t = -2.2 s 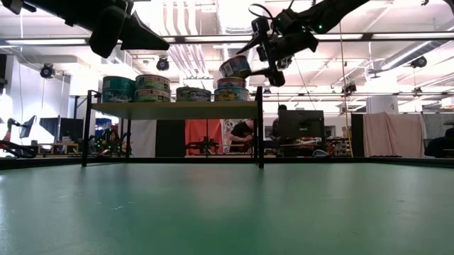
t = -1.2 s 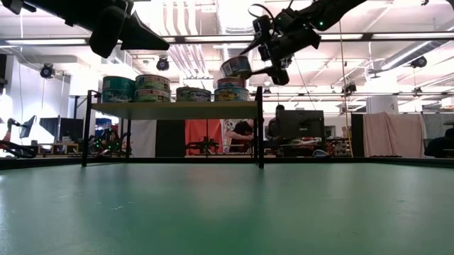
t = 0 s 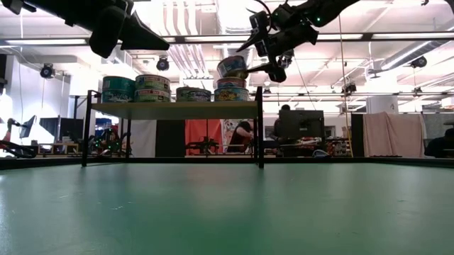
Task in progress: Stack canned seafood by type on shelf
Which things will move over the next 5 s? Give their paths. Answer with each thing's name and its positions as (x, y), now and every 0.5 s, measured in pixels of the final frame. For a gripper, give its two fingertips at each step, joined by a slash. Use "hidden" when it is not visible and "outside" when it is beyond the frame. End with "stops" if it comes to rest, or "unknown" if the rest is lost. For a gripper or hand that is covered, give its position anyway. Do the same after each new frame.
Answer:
robot's left gripper: (169, 46)/(169, 46) (169, 46)/(169, 46) (169, 46)/(169, 46) (182, 36)/(182, 36) (216, 43)/(216, 43) (224, 64)/(224, 64) (221, 67)/(221, 67) (218, 69)/(218, 69) stops
robot's right gripper: (236, 52)/(243, 70) (236, 50)/(243, 69) (250, 49)/(257, 63) (263, 71)/(266, 73) (254, 69)/(254, 70) (250, 72)/(251, 72) (248, 75)/(248, 75) (245, 77)/(245, 77) (246, 79)/(246, 79) (248, 72)/(248, 72) (245, 75)/(245, 75)

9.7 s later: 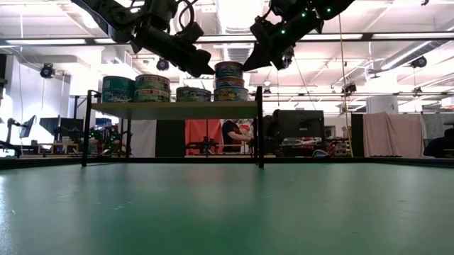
robot's left gripper: (214, 72)/(214, 72) (211, 72)/(211, 72) (212, 81)/(212, 81) (216, 86)/(216, 86) (221, 92)/(221, 92) (219, 86)/(219, 86) (200, 83)/(200, 83) (197, 91)/(197, 91) (197, 90)/(197, 90) (197, 86)/(197, 86) (197, 65)/(197, 65)
robot's right gripper: (242, 69)/(242, 70) (243, 70)/(243, 70) (248, 66)/(248, 66) (248, 65)/(248, 65) (248, 65)/(248, 65) (249, 67)/(249, 67) (250, 71)/(251, 71) (250, 70)/(250, 71) (250, 70)/(250, 71) (250, 70)/(250, 71) (250, 62)/(250, 62)

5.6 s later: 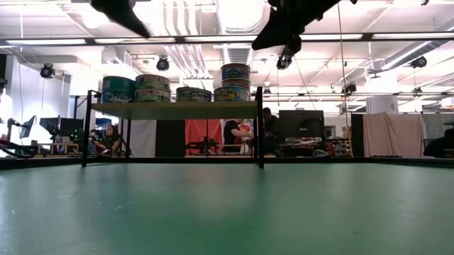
robot's left gripper: (151, 37)/(151, 37) (74, 43)/(74, 43) outside outside outside outside outside outside (30, 123)/(30, 123) outside (5, 66)/(4, 66)
robot's right gripper: (253, 49)/(253, 49) (248, 37)/(248, 37) (245, 26)/(245, 27) (237, 47)/(237, 48) (237, 43)/(237, 44) (237, 36)/(237, 36) (237, 34)/(237, 35) (238, 36)/(238, 37) (240, 40)/(240, 40) (215, 75)/(215, 75) (120, 96)/(120, 96)

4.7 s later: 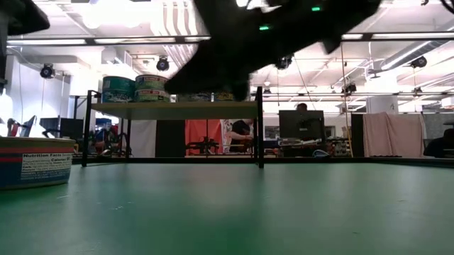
blue can with red stripes: (24, 163) (24, 163) (24, 163) (24, 163) (24, 163) (24, 156) (31, 128) (33, 121) (33, 120) (29, 123) (33, 130)
robot's left gripper: outside (20, 96)/(20, 96) (14, 115)/(14, 114) outside outside outside (44, 86)/(44, 85) (47, 97)/(45, 84) (49, 104)/(45, 79) (44, 106)/(34, 79) (48, 112)/(44, 94)
robot's right gripper: (172, 87)/(172, 87) (101, 108)/(102, 108) (80, 113)/(80, 113) (88, 135)/(88, 136) (82, 165)/(82, 165) (70, 153)/(71, 153) (70, 157)/(70, 157) (71, 157)/(72, 157) (72, 158)/(73, 158) (74, 158)/(74, 158) (71, 161)/(72, 161)

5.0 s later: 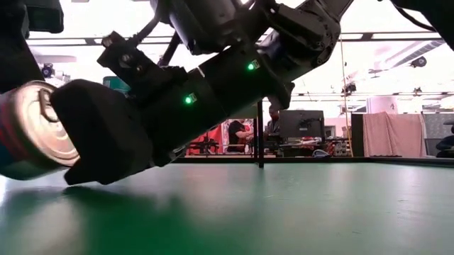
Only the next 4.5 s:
blue can with red stripes: (33, 130) (33, 108) (42, 120) (50, 133) (52, 137) (34, 139) (42, 140) (38, 140) (38, 139) (46, 126)
robot's left gripper: (48, 112)/(44, 94) (51, 98)/(51, 73) (54, 112)/(50, 97) (54, 115)/(49, 101) (55, 115)/(51, 101) (58, 110)/(50, 89) (47, 106)/(29, 75) (39, 141)/(14, 130) (36, 132)/(17, 127) (45, 126)/(30, 121)
robot's right gripper: (71, 161)/(72, 161) (61, 151)/(62, 151) (66, 162)/(67, 162) (90, 171)/(91, 171) (88, 140)/(88, 140) (68, 156)/(69, 156) (67, 152)/(68, 153) (67, 153)/(68, 153) (67, 153)/(68, 153) (78, 152)/(79, 152)

